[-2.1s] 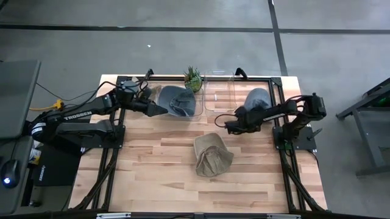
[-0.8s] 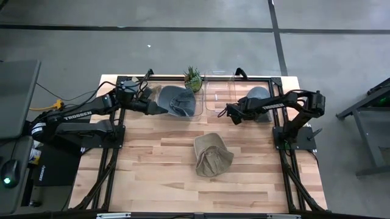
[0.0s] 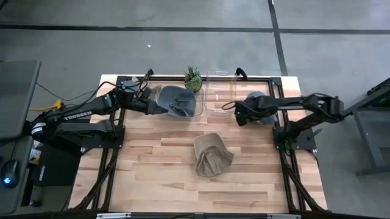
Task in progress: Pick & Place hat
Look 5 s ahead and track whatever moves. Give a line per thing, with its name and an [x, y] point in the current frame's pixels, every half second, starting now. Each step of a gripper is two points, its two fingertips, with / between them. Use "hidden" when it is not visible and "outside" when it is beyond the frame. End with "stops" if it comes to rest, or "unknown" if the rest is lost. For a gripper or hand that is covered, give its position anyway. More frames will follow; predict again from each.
blue baseball cap: [260, 108] [263, 108] [262, 108] [262, 103] [256, 97] [244, 93] [236, 97] [227, 101] [220, 100] [214, 98] [212, 97]
robot's left gripper: [167, 111]/[168, 111] [167, 111]/[168, 111] [167, 111]/[168, 111] [167, 110]/[168, 110] [170, 106]/[170, 106] [176, 100]/[176, 100] [181, 96]/[178, 96] [182, 85]/[179, 85] [192, 82]/[188, 81] [199, 80]/[192, 81] [201, 83]/[194, 84]
robot's right gripper: [253, 115]/[253, 115] [258, 112]/[258, 112] [259, 111]/[259, 111] [259, 106]/[259, 105] [260, 89]/[260, 89] [251, 82]/[251, 82] [242, 85]/[242, 85] [234, 89]/[234, 89] [222, 91]/[222, 91] [223, 85]/[223, 85] [223, 83]/[223, 83]

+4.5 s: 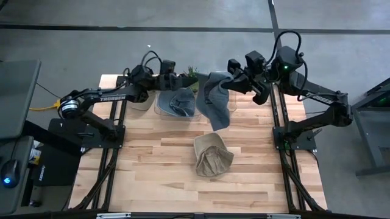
blue baseball cap: [214, 98] [212, 97] [207, 95] [201, 91] [200, 85] [199, 81] stops
robot's left gripper: [199, 80]/[192, 81] [201, 83]/[194, 84] [200, 82]/[193, 83] [200, 86]/[192, 87] [199, 86]/[193, 87] [199, 86]/[194, 86] [199, 86]/[198, 86] stops
robot's right gripper: [223, 85]/[223, 85] [223, 83]/[223, 83] [213, 83]/[213, 83] [210, 75]/[210, 75] [208, 70]/[208, 70] [207, 68]/[207, 68] [207, 68]/[207, 68] [207, 68]/[207, 68] [207, 70]/[207, 68] [210, 73]/[208, 68] [218, 74]/[215, 69]

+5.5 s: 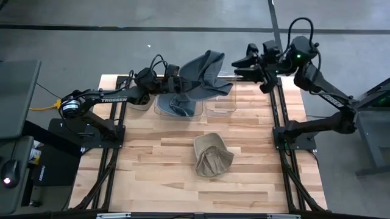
blue baseball cap: [204, 77] [205, 77] [204, 75] [204, 75] [205, 78] [196, 83] [184, 91] [182, 96] [181, 100] stops
robot's left gripper: [201, 83]/[201, 83] [202, 83]/[202, 83] [202, 82]/[202, 82] [202, 83]/[202, 83] [202, 84]/[202, 84] [193, 86]/[193, 86] [179, 94]/[179, 94] [177, 97]/[177, 97] [178, 102]/[178, 102] [174, 103]/[174, 103] [173, 103]/[174, 103]
robot's right gripper: [235, 72]/[232, 66] [221, 81]/[221, 81] [211, 84]/[211, 84] [215, 73]/[215, 73] [224, 68]/[224, 68] [242, 63]/[242, 63] [251, 72]/[251, 72] stops

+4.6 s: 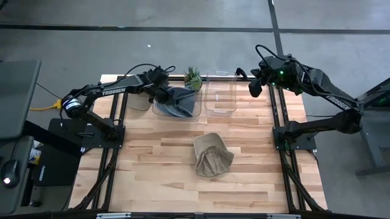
robot's left gripper: [174, 103]/[174, 103] [173, 103]/[174, 103] [167, 106]/[172, 106] [159, 96]/[165, 97] [160, 93]/[162, 93] [174, 89]/[174, 89] [175, 94]/[175, 94] [174, 94]/[174, 94] [170, 91]/[170, 91] [157, 88]/[157, 88] [146, 86]/[146, 86]

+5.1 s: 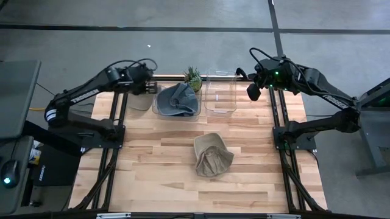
robot's left gripper: [144, 88]/[144, 88] [140, 102]/[140, 102] [140, 101]/[140, 101] [140, 105]/[140, 105] [136, 109]/[138, 104] [134, 110]/[137, 103] [135, 108]/[138, 102] [138, 108]/[140, 102] [139, 104]/[140, 102] [139, 102]/[139, 102] [138, 100]/[138, 100]

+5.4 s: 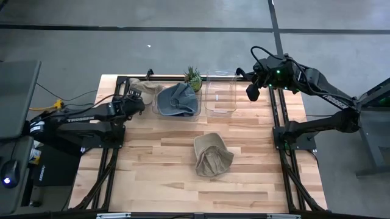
beige baseball cap: [144, 91] [143, 92] [141, 85] [140, 79] [148, 93] [148, 120] [143, 127] stops
robot's left gripper: [137, 97]/[137, 96] [136, 94]/[136, 94] [134, 89]/[134, 89] [132, 82]/[132, 82] [138, 81]/[138, 81] [148, 86]/[148, 86] [149, 89]/[149, 89] [151, 104]/[151, 104] [146, 118]/[146, 118] [146, 127]/[149, 128] [143, 128]/[152, 133]
robot's right gripper: [244, 76]/[244, 76] [244, 76]/[244, 76] [243, 78]/[243, 78] [242, 79]/[242, 79] [240, 82]/[240, 82] [223, 89]/[223, 87] [216, 96]/[216, 93] [209, 112]/[209, 110] [208, 116]/[207, 113] [209, 114]/[209, 111] [212, 115]/[212, 113]

